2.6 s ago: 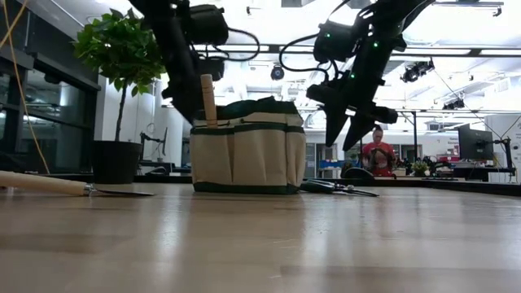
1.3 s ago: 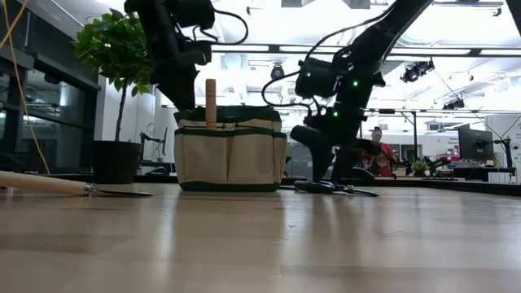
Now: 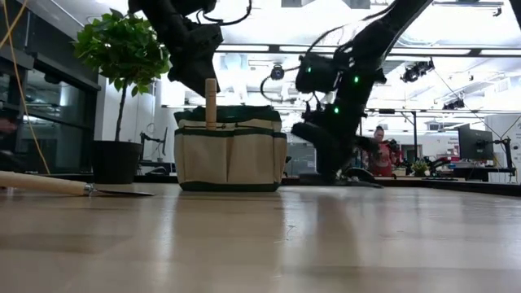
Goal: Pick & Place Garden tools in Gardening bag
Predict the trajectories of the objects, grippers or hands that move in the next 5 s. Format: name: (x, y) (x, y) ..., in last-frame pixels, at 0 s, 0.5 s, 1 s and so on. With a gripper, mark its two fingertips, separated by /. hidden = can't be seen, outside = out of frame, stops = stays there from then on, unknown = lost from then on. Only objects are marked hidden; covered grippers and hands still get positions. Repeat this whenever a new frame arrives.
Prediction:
green-handled garden snips: (339, 181) (344, 129) (311, 116) (313, 97) (308, 90) (297, 96) (294, 92) (291, 89) (286, 89) (281, 89) (275, 90)
robot's left gripper: (211, 99)/(218, 94) (210, 99)/(217, 93) (212, 78)/(217, 72) (222, 35)/(227, 21) (234, 11)/outside (261, 21)/(272, 1) (269, 21)/(283, 3) (271, 20)/(287, 2) stops
robot's right gripper: (321, 181)/(324, 181) (326, 128)/(329, 128) (299, 107)/(301, 107) (309, 74)/(310, 75) (299, 77)/(299, 78) (295, 79)/(295, 80) (291, 79)/(291, 80) (284, 70)/(283, 71) (276, 69)/(275, 70) (269, 70)/(269, 71) (268, 70)/(267, 71)

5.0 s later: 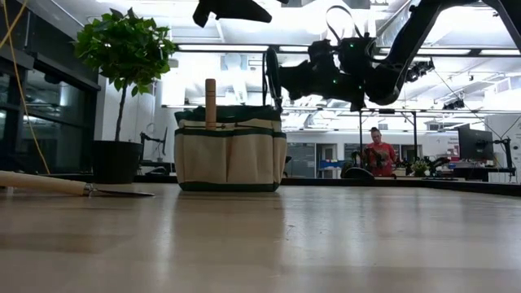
beige and green gardening bag: (230, 149) (225, 149) (221, 148) (218, 148) (216, 148) (211, 148) (208, 148) (205, 148) (204, 148) (207, 149) (211, 149)
wooden-handled garden tool: (211, 129) (204, 128) (198, 128) (195, 127) (191, 127) (187, 127) (184, 127) (181, 127) (180, 127) (185, 128) (193, 129)
green-handled garden snips: (275, 90) (272, 89) (269, 88) (267, 82) (264, 77) (261, 87) (257, 97) (254, 105) (252, 110) (252, 115) (253, 121)
robot's right gripper: (268, 70)/(267, 71) (265, 69)/(264, 70) (262, 67)/(261, 68) (259, 64)/(259, 65) (257, 56)/(257, 58) (253, 70)/(252, 71) (252, 74)/(251, 76) (245, 84)/(245, 85) (247, 87)/(247, 88) (247, 99)/(248, 100) (247, 105)/(248, 106)

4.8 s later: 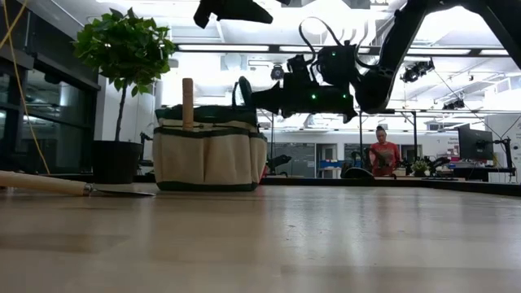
wooden-handled garden tool: (188, 129) (199, 130) stops
green-handled garden snips: (252, 119) (253, 124) (255, 128) (264, 133) (265, 133) (265, 134) (264, 135) (263, 136) (264, 136) (266, 140) (267, 143)
robot's left gripper: (273, 18)/(289, 1) (273, 18)/(289, 1) (273, 18)/(289, 1) (274, 19)/(290, 1) (274, 19)/(290, 1) (274, 19)/(290, 1) (275, 23)/(292, 6) (274, 27)/(291, 10) (273, 27)/(290, 11) (254, 30)/(273, 20) (233, 47)/(253, 40)
robot's right gripper: (246, 97)/(246, 98) (245, 103)/(245, 103) (247, 107)/(248, 108) (251, 108)/(252, 110) (257, 95)/(258, 97) (266, 88)/(265, 89) (265, 86)/(265, 86) (264, 94)/(264, 94) (263, 82)/(263, 82) (260, 98)/(260, 98) (269, 101)/(269, 101)

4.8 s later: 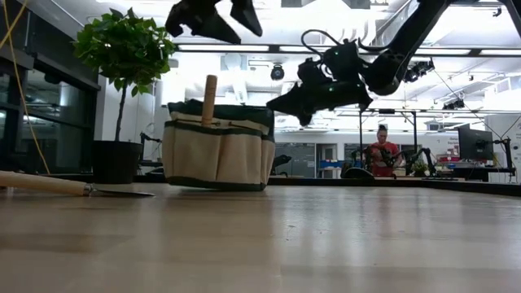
wooden-handled garden tool: (206, 126) (195, 130) stops
robot's left gripper: (241, 41)/(260, 33) (228, 50)/(248, 43) (218, 59)/(238, 54) (191, 92)/(202, 81) (109, 90)/(89, 60) outside outside outside outside outside outside
robot's right gripper: (266, 108)/(266, 108) (270, 95)/(270, 95) (289, 85)/(289, 85) (312, 99)/(311, 99) (328, 125)/(328, 125) (331, 129)/(331, 129) (330, 129)/(330, 129) (329, 124)/(329, 124) (321, 127)/(321, 127) (323, 130)/(323, 130) (326, 134)/(326, 134)

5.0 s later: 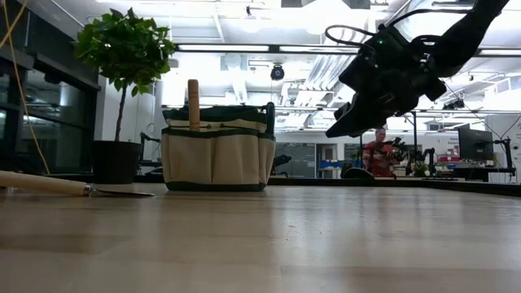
dark green pruning shears: hidden hidden hidden (67, 137) (182, 97) (280, 59) (266, 42) (206, 45) (179, 60) (158, 74) (159, 85)
robot's left gripper: outside outside outside (102, 110)/(98, 111) (200, 46)/(199, 45) (310, 26)/(311, 25) outside (206, 13)/(206, 12) (166, 24)/(167, 24) (158, 43)/(159, 43) (161, 55)/(162, 55)

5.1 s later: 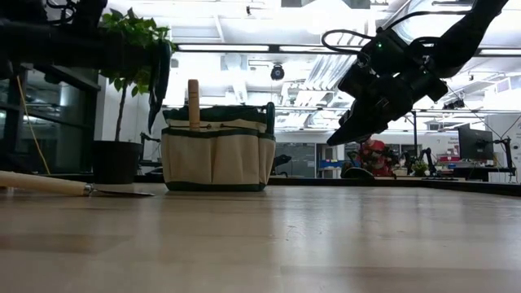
wooden-handled garden tool: (195, 130) (195, 130) (195, 130) (196, 130) (199, 129) (201, 130) (200, 131) (205, 130) (212, 129) stops
dark green pruning shears: (159, 86) (160, 80) (162, 73) (168, 78) (177, 86) (182, 83) (184, 86) (185, 90) (186, 82) (182, 76) (179, 74)
robot's left gripper: (161, 55)/(162, 55) (163, 48)/(163, 48) (163, 42)/(164, 42) (170, 43)/(171, 43) (183, 64)/(184, 65) (184, 51)/(185, 51) (186, 60)/(187, 59) (188, 56)/(189, 56) (190, 55)/(190, 55) (185, 53)/(185, 53) (180, 48)/(180, 48)

